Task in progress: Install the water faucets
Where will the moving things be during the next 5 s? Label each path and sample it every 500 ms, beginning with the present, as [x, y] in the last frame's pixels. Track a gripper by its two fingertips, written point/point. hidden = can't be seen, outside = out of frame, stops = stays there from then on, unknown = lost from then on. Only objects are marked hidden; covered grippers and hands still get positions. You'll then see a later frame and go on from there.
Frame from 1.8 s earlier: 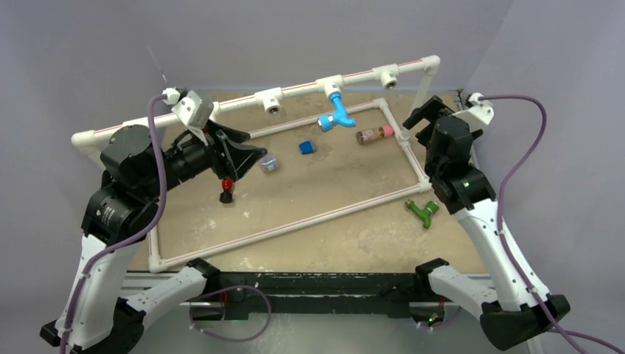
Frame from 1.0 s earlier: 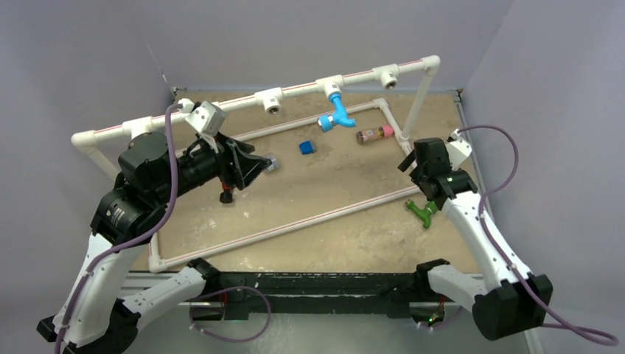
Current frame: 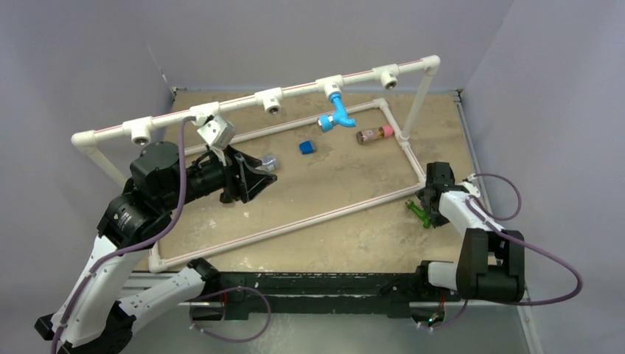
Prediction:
green faucet: [423, 212] [421, 204] [419, 196] [388, 200] [349, 228] [338, 249] stops
robot's left gripper: [263, 160]/[276, 173] [262, 161]/[276, 175] [263, 161]/[276, 175] [264, 160]/[278, 173] [264, 157]/[278, 170] [260, 153]/[274, 165] [249, 137]/[267, 146] [246, 129]/[266, 137] [242, 129]/[263, 137] [237, 132]/[258, 139] [230, 133]/[253, 139]
robot's right gripper: [425, 201]/[436, 221] [427, 204]/[432, 213] [426, 191]/[432, 201] [386, 180]/[396, 186] [344, 219]/[355, 221] [334, 243]/[345, 243] [322, 232]/[348, 235] [356, 143]/[380, 159] [358, 75]/[377, 97] [353, 73]/[363, 93] [358, 69]/[360, 78]

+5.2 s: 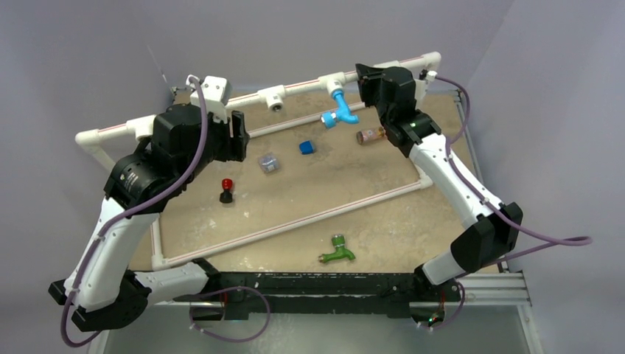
white pipe frame with blue faucet: [276, 150] [297, 143] [336, 135] [346, 128] [350, 131] stops
red and black knob: [227, 192] [227, 192] [227, 192] [248, 186] [262, 180] [262, 180] [259, 182] [254, 184] [249, 187] [244, 189] [240, 191]
robot's left gripper: [222, 129]/[247, 133] [219, 112]/[238, 114] [236, 111]/[252, 113] [235, 114]/[251, 117] [234, 117]/[250, 120] [236, 124]/[253, 128] [238, 128]/[256, 134] [244, 134]/[261, 141] [247, 140]/[265, 148] [253, 147]/[271, 158] [265, 166]/[281, 177]
robot's right gripper: [361, 67]/[361, 74] [384, 61]/[384, 68] [430, 53]/[430, 61] [437, 40]/[437, 48] [437, 44]/[438, 55] [441, 46]/[451, 69] [448, 68]/[465, 88] [368, 147]/[385, 155] [331, 207]/[351, 211] [330, 236]/[351, 237] [332, 242]/[348, 242]

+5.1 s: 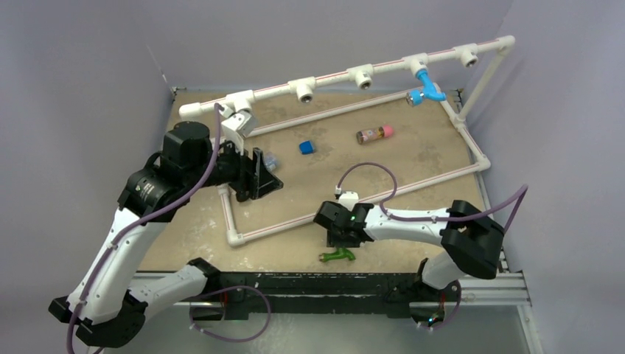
green faucet: [337, 251] [338, 250] [321, 229] [311, 220] [308, 218] [307, 218] [308, 218] [308, 216] [304, 215] stops
robot's left gripper: [266, 171]/[282, 181] [275, 206]/[288, 211] [286, 227]/[297, 224] [292, 228]/[302, 223] [298, 219]/[303, 216] [299, 219]/[303, 217] [299, 221]/[302, 219] [299, 222]/[299, 222] [294, 220]/[291, 222] stops
robot's right gripper: [333, 242]/[347, 242] [335, 241]/[347, 241] [318, 218]/[330, 218] [306, 208]/[318, 209] [299, 204]/[311, 204] [300, 203]/[312, 204] [301, 201]/[324, 205] [317, 217]/[330, 210] [309, 229]/[312, 217] [307, 227]/[308, 219] [307, 219]/[307, 218]

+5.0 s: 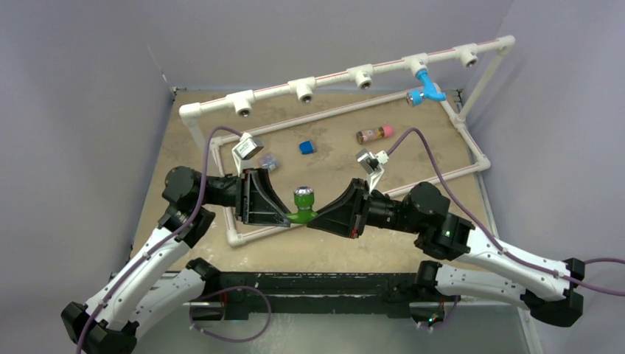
green faucet: [302, 210] [303, 210] [305, 208] [306, 207] [312, 197] [322, 182] [338, 149] [332, 139] [328, 134] [329, 127] [322, 118]
robot's left gripper: [294, 216]/[290, 220] [295, 215]/[292, 218] [295, 215]/[292, 218] [297, 213]/[293, 215] [299, 211]/[294, 215] [296, 174]/[300, 183] [284, 88]/[285, 89] [254, 48]/[256, 49] [227, 56]/[229, 56] [223, 66]/[225, 66] [224, 67]/[226, 67]
robot's right gripper: [307, 219]/[308, 218] [309, 220]/[310, 212] [309, 218]/[310, 211] [308, 217]/[309, 212] [311, 214]/[312, 212] [326, 192]/[328, 190] [345, 153]/[349, 151] [336, 150]/[340, 148] [329, 146]/[333, 144] [331, 139]/[336, 137] [320, 129]/[325, 127]

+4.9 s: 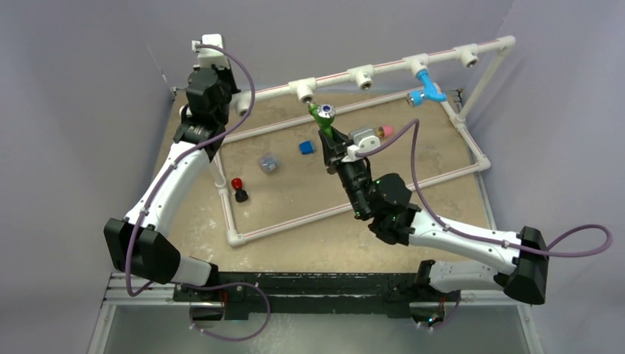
green faucet: [323, 118] [316, 119] [312, 117] [313, 115] [313, 116] [313, 116] [309, 114] [306, 113] [307, 113] [311, 110] [315, 109]
robot's right gripper: [323, 129]/[328, 127] [315, 128]/[320, 126] [311, 124]/[317, 123] [315, 122]/[320, 120] [315, 122]/[320, 120] [316, 122]/[321, 120] [314, 120]/[318, 118] [311, 120]/[315, 117] [310, 120]/[314, 117] [312, 117]/[317, 115] [314, 116]/[318, 116]

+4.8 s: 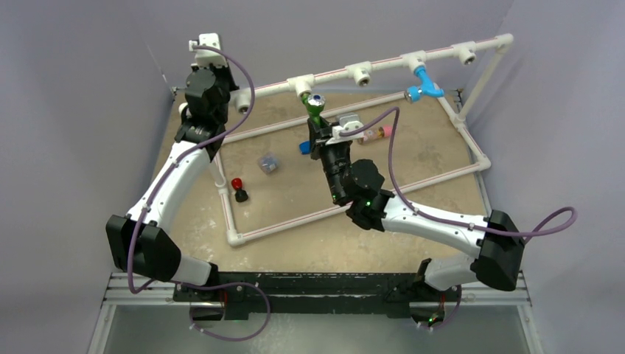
green faucet: [313, 109] [316, 110] [317, 111] [317, 112] [319, 114] [321, 116] [321, 117] [328, 123] [339, 133] [341, 143] [335, 160]
robot's left gripper: [224, 64]/[225, 64] [224, 64]/[226, 64] [224, 64]/[226, 64] [225, 64]/[227, 64] [225, 64]/[227, 64] [227, 66]/[229, 66] [228, 66]/[230, 66] [228, 65]/[231, 65] [233, 57]/[239, 57] [230, 32]/[239, 32] [243, 66]/[255, 71]
robot's right gripper: [313, 116]/[319, 115] [314, 116]/[318, 117] [312, 115]/[314, 119] [313, 115]/[313, 120] [313, 115]/[313, 120] [324, 104]/[324, 117] [325, 104]/[325, 113] [322, 112]/[326, 119] [338, 121]/[345, 124] [336, 136]/[346, 135] [327, 153]/[337, 146]

